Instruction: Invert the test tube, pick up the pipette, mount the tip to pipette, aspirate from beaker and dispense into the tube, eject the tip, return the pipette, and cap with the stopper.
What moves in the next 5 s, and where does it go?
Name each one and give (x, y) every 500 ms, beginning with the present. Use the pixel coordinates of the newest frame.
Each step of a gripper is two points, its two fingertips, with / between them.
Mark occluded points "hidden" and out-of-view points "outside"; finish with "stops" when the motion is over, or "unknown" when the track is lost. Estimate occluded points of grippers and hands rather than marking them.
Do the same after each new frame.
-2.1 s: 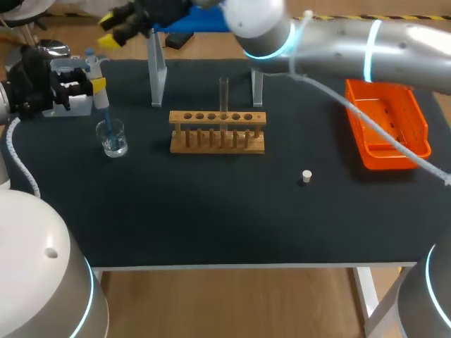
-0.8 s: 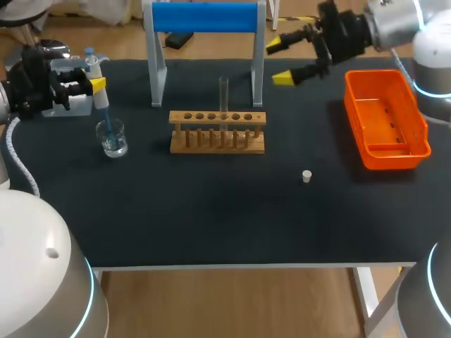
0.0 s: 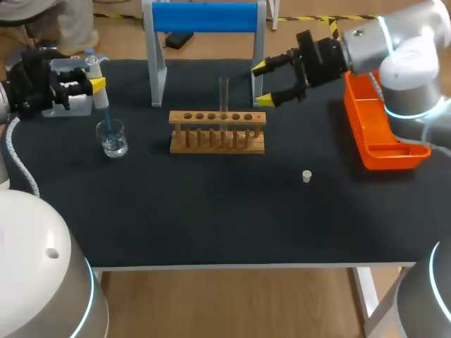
robot's right gripper: (253, 101)/(250, 76) (242, 102)/(239, 76) (233, 105)/(229, 80) (225, 105)/(220, 81) (220, 102)/(215, 77) (219, 103)/(216, 77) (219, 104)/(216, 78) (219, 104)/(216, 78) (218, 105)/(214, 79) stops

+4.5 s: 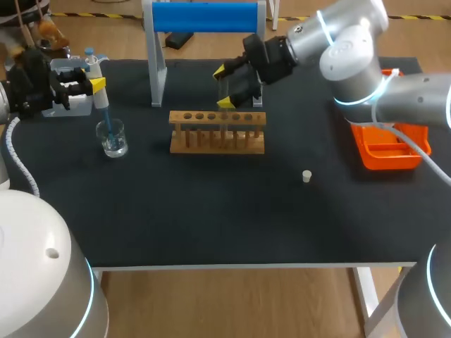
white and blue pipette with tip: (100, 94) (100, 94) (100, 94) (100, 94) (100, 91) (101, 85) (99, 78) (100, 64) (128, 48) (162, 32) (190, 20)
robot's left gripper: (100, 73)/(104, 79) (100, 73)/(104, 79) (100, 73)/(104, 79) (100, 73)/(104, 79) (101, 70)/(105, 76) (103, 64)/(107, 70) (99, 56)/(104, 62) (100, 43)/(105, 49) (129, 12)/(135, 19) outside/(181, 2) outside

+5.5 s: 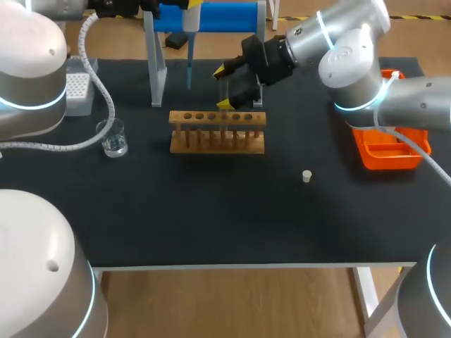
white and blue pipette with tip: (191, 20) (197, 18) (211, 13) (224, 6) (225, 5) (225, 9) (223, 13) (221, 16) (222, 12) (226, 14) (225, 18)

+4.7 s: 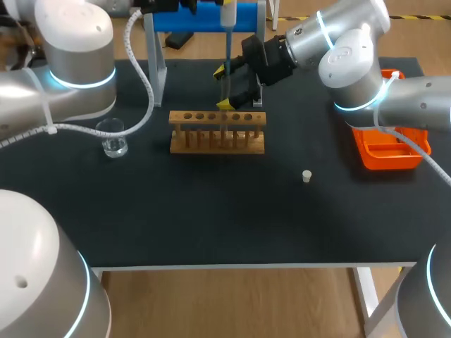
white and blue pipette with tip: (228, 15) (223, 20) (224, 23) (225, 26) (225, 30) (225, 33) (225, 35) (225, 37) stops
robot's left gripper: outside outside outside outside/(236, 2) outside/(236, 6) (233, 4)/(236, 10) (233, 6)/(236, 12) (233, 8)/(236, 14) (231, 8)/(235, 15) stops

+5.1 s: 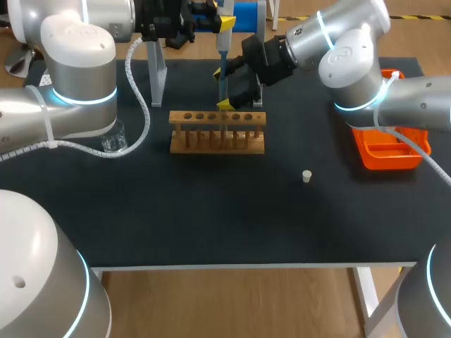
robot's right gripper: (216, 106)/(213, 80) (216, 106)/(213, 80) (216, 106)/(213, 80) (216, 106)/(213, 80) (216, 106)/(213, 80) (216, 106)/(213, 80) (216, 106)/(213, 80) (216, 106)/(213, 80) (216, 106)/(213, 80) (218, 107)/(214, 81) (238, 106)/(233, 79)

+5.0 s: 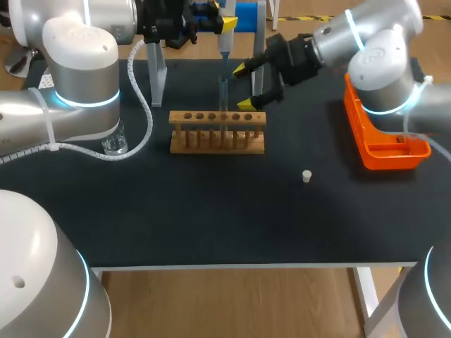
robot's right gripper: (238, 106)/(233, 79) (262, 96)/(260, 66) (281, 73)/(281, 39) (282, 72)/(282, 37) (283, 57)/(284, 23) (282, 16)/outside outside outside outside outside outside

